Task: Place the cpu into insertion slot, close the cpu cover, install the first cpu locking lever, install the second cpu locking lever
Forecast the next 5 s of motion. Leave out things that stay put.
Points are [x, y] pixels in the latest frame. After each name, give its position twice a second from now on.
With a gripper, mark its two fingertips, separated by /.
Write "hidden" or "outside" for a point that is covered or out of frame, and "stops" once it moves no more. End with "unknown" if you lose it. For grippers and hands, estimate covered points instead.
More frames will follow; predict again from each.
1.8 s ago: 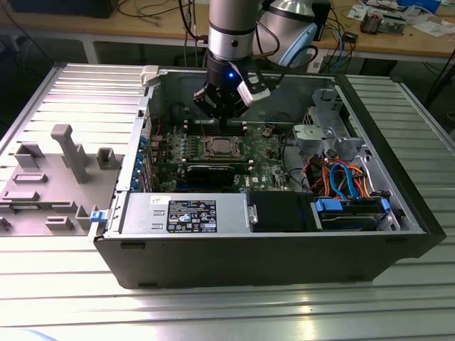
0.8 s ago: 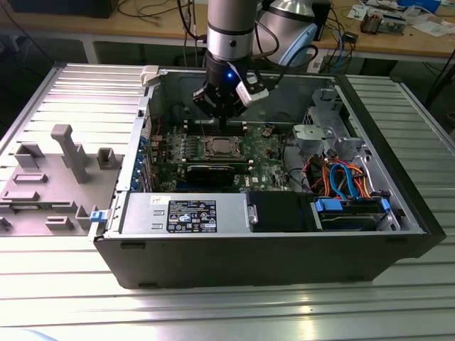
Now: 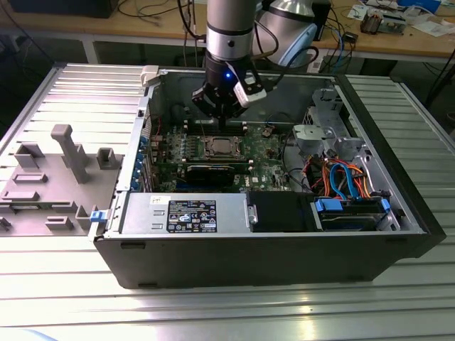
gripper: [221, 129]/[221, 129] [217, 129]/[217, 129] [210, 129]/[210, 129] [208, 129]/[208, 129] [208, 129]/[208, 129] [208, 129]/[207, 129] [208, 129]/[207, 129] [206, 129]/[206, 129] [200, 129]/[199, 129] [196, 129]/[196, 129] [194, 129]/[194, 129]

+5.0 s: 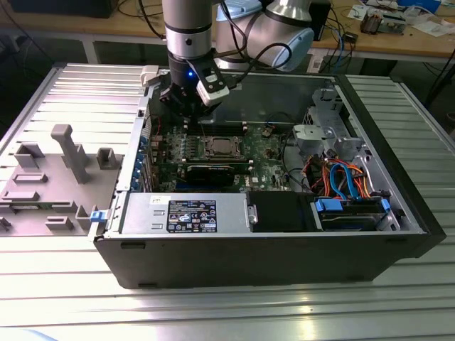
metal cpu locking lever: [201, 126] [201, 126] [201, 126] [201, 126] [201, 126] [201, 126] [203, 126] [206, 125] [208, 125] [212, 127] [216, 130]
gripper: [194, 129]/[194, 129] [193, 128]/[193, 128] [193, 126]/[193, 126] [193, 125]/[193, 125] [193, 123]/[193, 123] [193, 122]/[193, 122] [193, 121]/[193, 121] [198, 119]/[197, 119] [204, 120]/[203, 120] stops

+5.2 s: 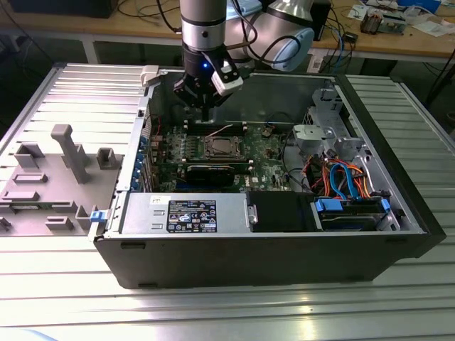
gripper: [205, 120]/[205, 120] [208, 121]/[207, 121] [209, 123]/[209, 123] [211, 125]/[211, 125] [212, 126]/[212, 126] [213, 127]/[213, 127] [214, 127]/[214, 127] [215, 128]/[215, 128] [216, 128]/[216, 128] stops

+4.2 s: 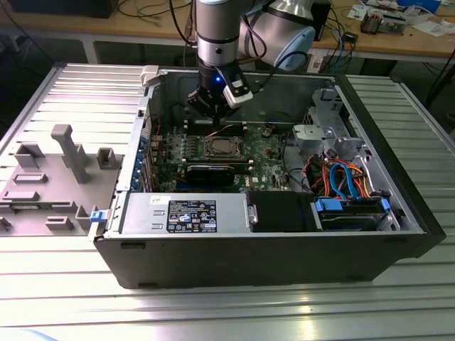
gripper: [216, 128]/[216, 128] [219, 127]/[218, 127] [220, 127]/[220, 127] [222, 128]/[221, 128] [223, 128]/[223, 128] [225, 129]/[224, 129] [226, 130]/[225, 130] [226, 131]/[226, 131] stops

